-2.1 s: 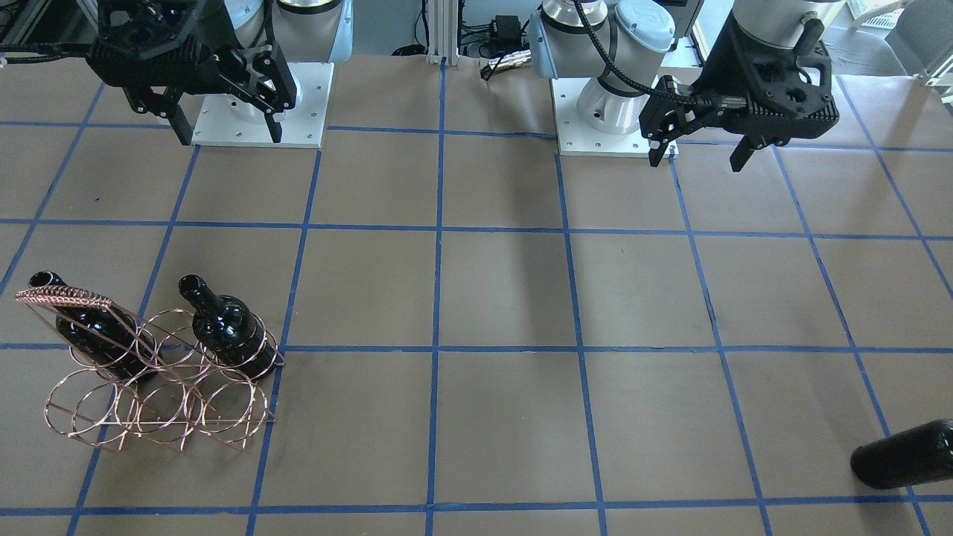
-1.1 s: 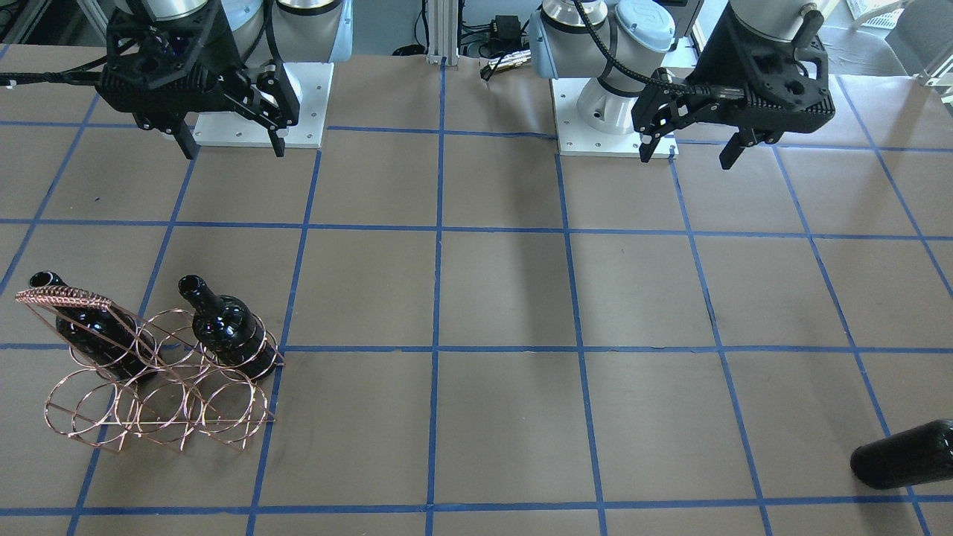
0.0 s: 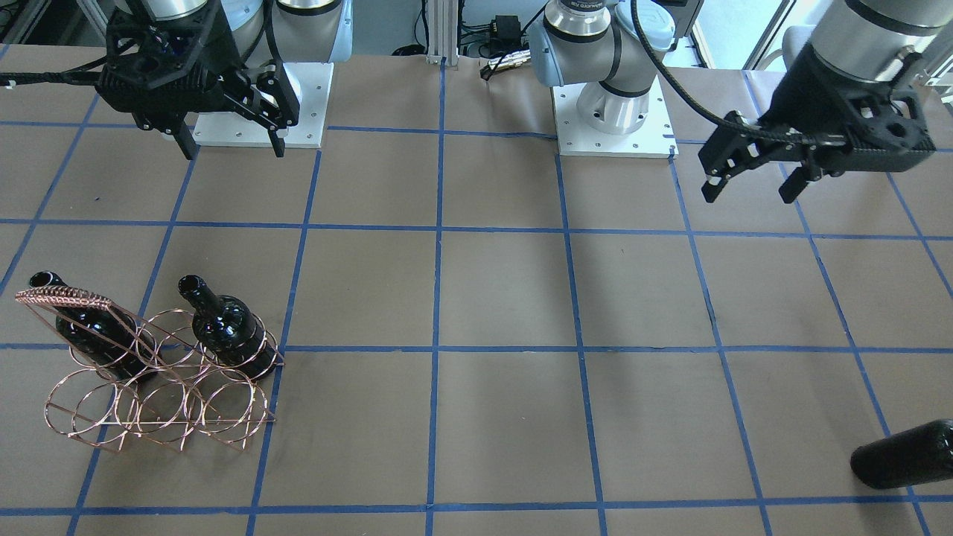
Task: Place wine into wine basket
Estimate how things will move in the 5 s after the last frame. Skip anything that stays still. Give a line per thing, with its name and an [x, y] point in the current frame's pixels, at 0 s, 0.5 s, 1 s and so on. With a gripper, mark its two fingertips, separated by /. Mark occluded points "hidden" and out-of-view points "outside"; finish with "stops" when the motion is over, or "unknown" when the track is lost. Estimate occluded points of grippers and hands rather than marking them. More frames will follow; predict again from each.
dark wine bottle: [908, 454] [908, 454] [908, 454] [908, 454] [908, 454] [908, 454] [908, 454] [907, 450] [904, 442] [892, 434] [861, 428]
robot's left gripper: [776, 195]/[705, 195] [918, 258]/[846, 257] outside/[948, 330] outside outside outside outside outside outside outside [921, 417]/[896, 416]

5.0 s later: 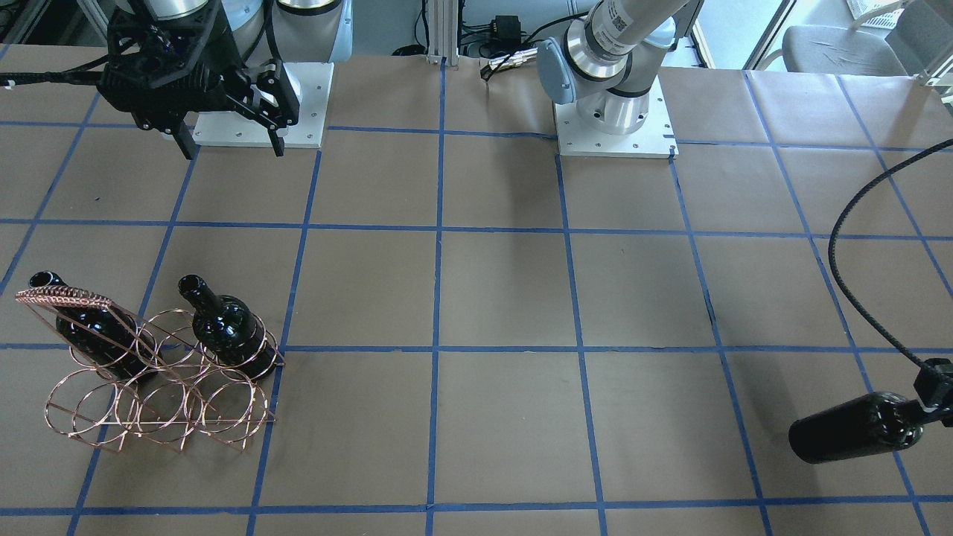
dark wine bottle: [859, 427] [764, 412] [678, 383] [607, 345] [576, 317] [574, 313] stops
robot's left gripper: [916, 417]/[891, 415] [811, 399]/[786, 399] [700, 360]/[675, 360] [638, 319]/[614, 320] [611, 294]/[587, 295] [606, 296]/[583, 297] [605, 288]/[582, 289] [602, 285]/[579, 285] [608, 278]/[571, 279] [668, 243]/[596, 246] [768, 239]/[692, 242]

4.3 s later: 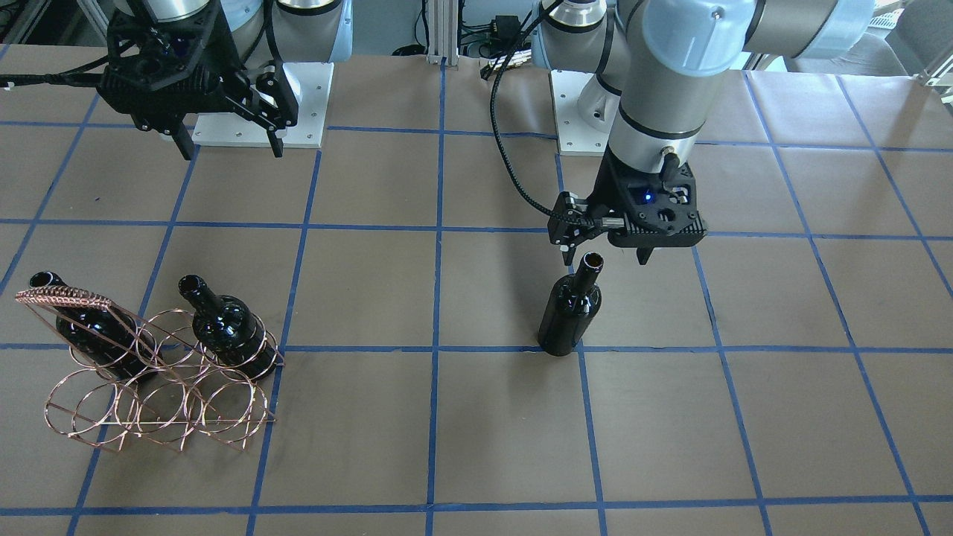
robot's left gripper: [642, 256]/[574, 258] [738, 237]/[662, 241] [805, 239]/[728, 238] [823, 224]/[745, 223] [860, 209]/[784, 213] [853, 200]/[778, 204] [843, 191]/[769, 194] stops
robot's right gripper: [277, 155]/[194, 157] [277, 155]/[194, 157] [277, 155]/[195, 158] [276, 152]/[193, 155] [274, 153]/[192, 155] [279, 163]/[197, 165] [332, 210]/[250, 212] [481, 243]/[404, 237] [582, 240]/[513, 232] [611, 249]/[545, 239] [610, 265]/[546, 256]

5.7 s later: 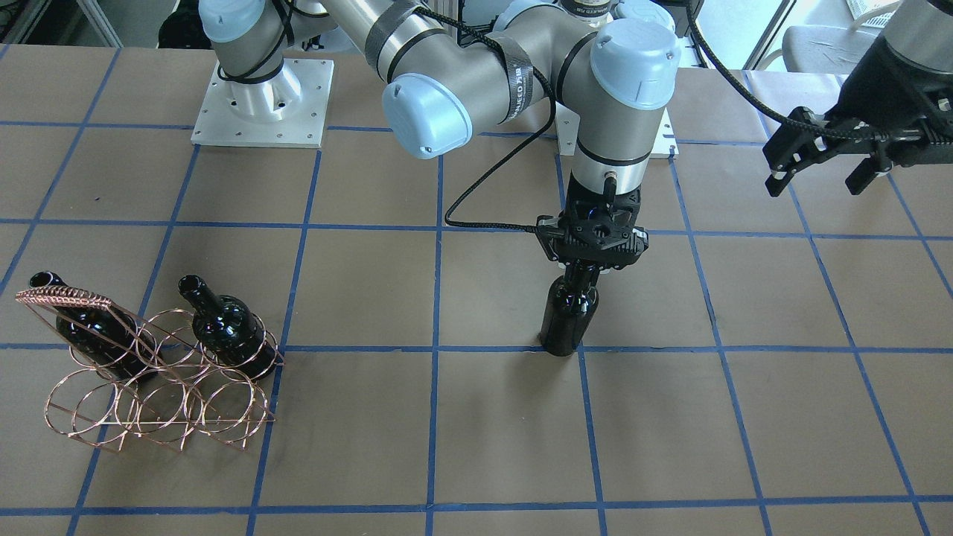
dark wine bottle: [570, 308] [570, 308] [502, 293] [414, 275] [287, 254] [185, 250] [137, 267] [137, 294] [142, 311] [154, 319] [161, 326]
robot's right gripper: [592, 282]/[567, 278] [591, 280]/[569, 277] [532, 264]/[508, 262] [384, 224]/[360, 223] [241, 210]/[214, 212] [160, 205]/[131, 209] [104, 224]/[71, 228] [103, 260]/[71, 264] [107, 275]/[76, 279] [132, 289]/[104, 294] [146, 300]/[118, 306]

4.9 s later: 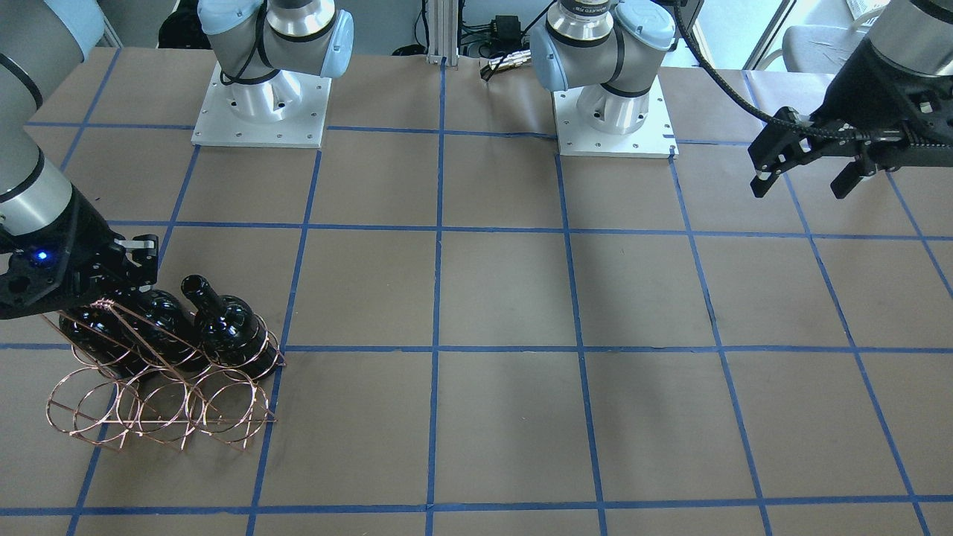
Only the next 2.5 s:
robot's left gripper: [832, 193]/[758, 193] [832, 192]/[758, 192] [831, 192]/[757, 192] [780, 190]/[704, 185] [742, 182]/[666, 177] [738, 180]/[661, 175]
robot's right gripper: [145, 300]/[117, 305] [151, 297]/[104, 306] [147, 230]/[54, 240] [195, 143]/[102, 146] [272, 141]/[185, 144] [282, 141]/[199, 138]

